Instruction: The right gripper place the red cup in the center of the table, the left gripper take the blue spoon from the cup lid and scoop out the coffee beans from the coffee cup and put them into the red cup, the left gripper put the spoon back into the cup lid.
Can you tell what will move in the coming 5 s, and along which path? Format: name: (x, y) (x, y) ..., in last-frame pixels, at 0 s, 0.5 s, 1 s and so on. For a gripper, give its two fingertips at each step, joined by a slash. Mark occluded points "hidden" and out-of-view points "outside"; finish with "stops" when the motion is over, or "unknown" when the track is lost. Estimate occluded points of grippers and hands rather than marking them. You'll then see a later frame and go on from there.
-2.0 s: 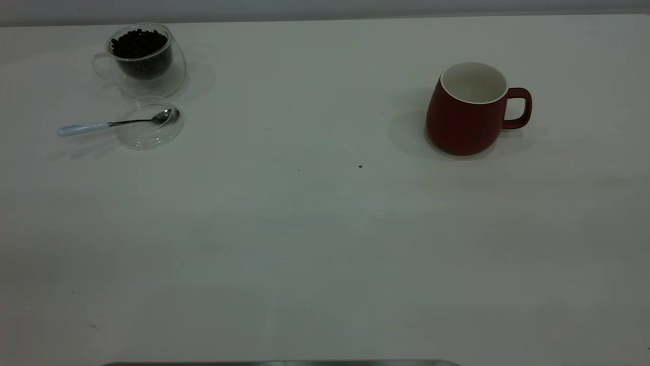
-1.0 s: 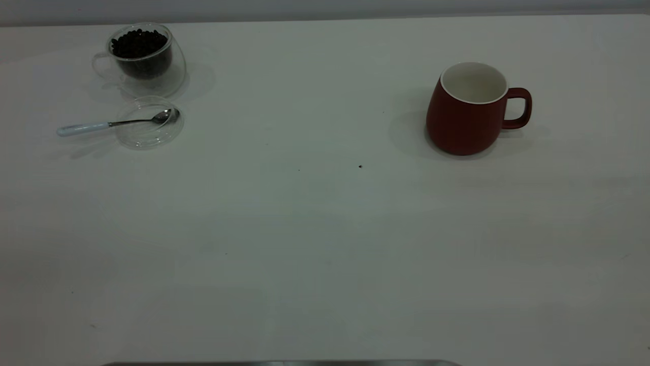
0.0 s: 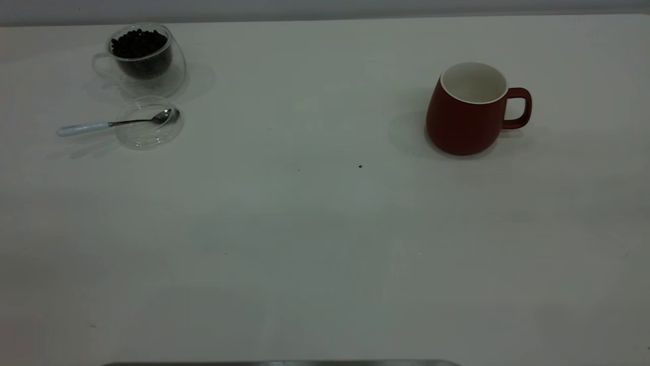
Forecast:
red cup: (471, 109) (471, 109) (471, 109) (470, 109) (469, 109) (468, 109) (447, 111) (412, 116) (377, 121) (360, 123) (360, 123)
robot's right gripper: outside outside (639, 87)/outside (571, 93)/(588, 64) (550, 114)/(561, 87) (519, 118)/(527, 90) (493, 125)/(499, 95) (465, 132)/(468, 101) (414, 139)/(418, 106) (401, 111)/(411, 81) outside

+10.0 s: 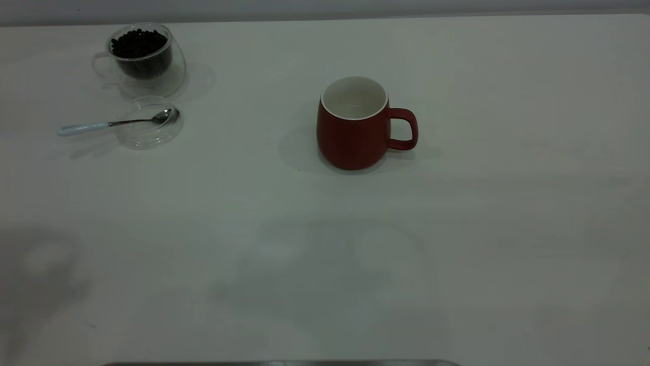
clear glass cup lid: (148, 123) (148, 123) (148, 123) (148, 123) (148, 123) (148, 123) (151, 122) (155, 120) (155, 120) (158, 120) (161, 119)
robot's left gripper: outside outside outside outside (27, 164)/(36, 131) (46, 154)/(47, 121) (69, 137)/(71, 105) (91, 135)/(97, 104) (95, 137)/(99, 116) (97, 131)/(99, 119) (99, 124)/(99, 118)

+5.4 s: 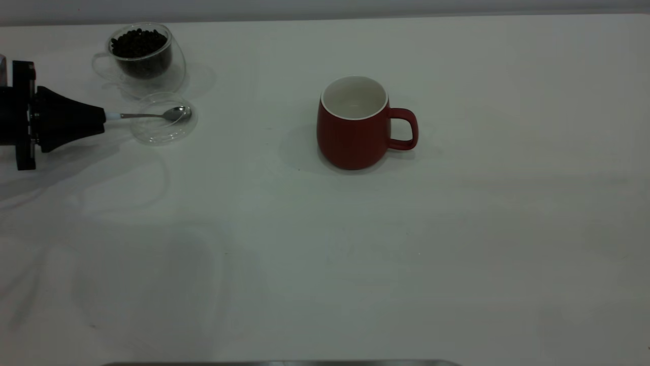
blue-handled spoon: (131, 116) (117, 110) (93, 71) (72, 22) (77, 21) (83, 25) (91, 36) (99, 47) (100, 49) (93, 47) (90, 35)
robot's left gripper: (99, 126)/(100, 119) (78, 125)/(79, 118) (56, 97)/(55, 89) (7, 24)/(7, 16) (7, 22)/(9, 17) (37, 26)/(40, 22) (60, 42)/(64, 39) (66, 54)/(70, 49) (68, 54)/(71, 48) (63, 51)/(65, 44) (36, 40)/(37, 32)

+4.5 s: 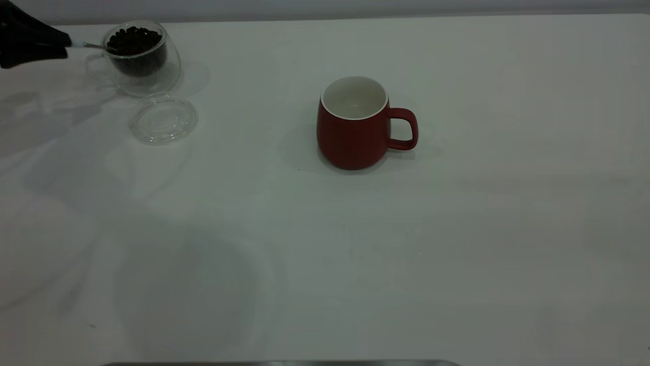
blue-handled spoon: (92, 47) (90, 35) (88, 23) (90, 15) (122, 14) (184, 19) (236, 27) (279, 39) (297, 59) (302, 63) (308, 69)
robot's left gripper: (62, 50)/(64, 43) (36, 40)/(37, 32) (41, 30)/(40, 21) (42, 23)/(41, 14) (78, 22)/(77, 13) (135, 24)/(135, 15) (190, 30)/(191, 21) (233, 38)/(234, 29) (243, 56)/(245, 47) (252, 60)/(254, 52) (266, 66)/(268, 61)

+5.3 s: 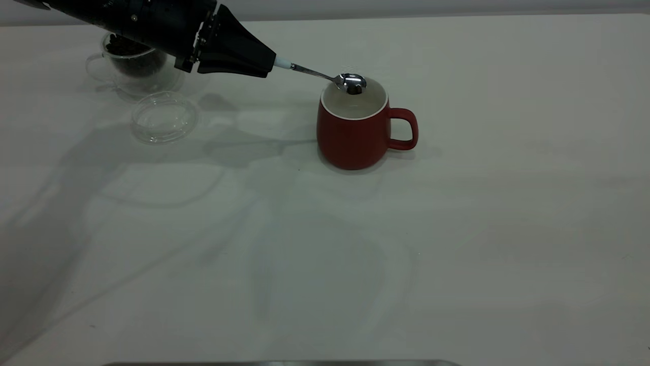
blue-handled spoon: (312, 72) (312, 71) (308, 44) (214, 41) (134, 58) (87, 91) (115, 108) (128, 111) (133, 112) (134, 115) (134, 118)
robot's left gripper: (264, 67)/(267, 63) (264, 66)/(266, 64) (256, 42)/(258, 37) (164, 41)/(164, 34) (80, 60)/(81, 52) (38, 92)/(40, 85) (73, 110)/(75, 103) (101, 115)/(103, 108) (103, 116)/(105, 107) (98, 135)/(108, 108) (86, 152)/(100, 126)

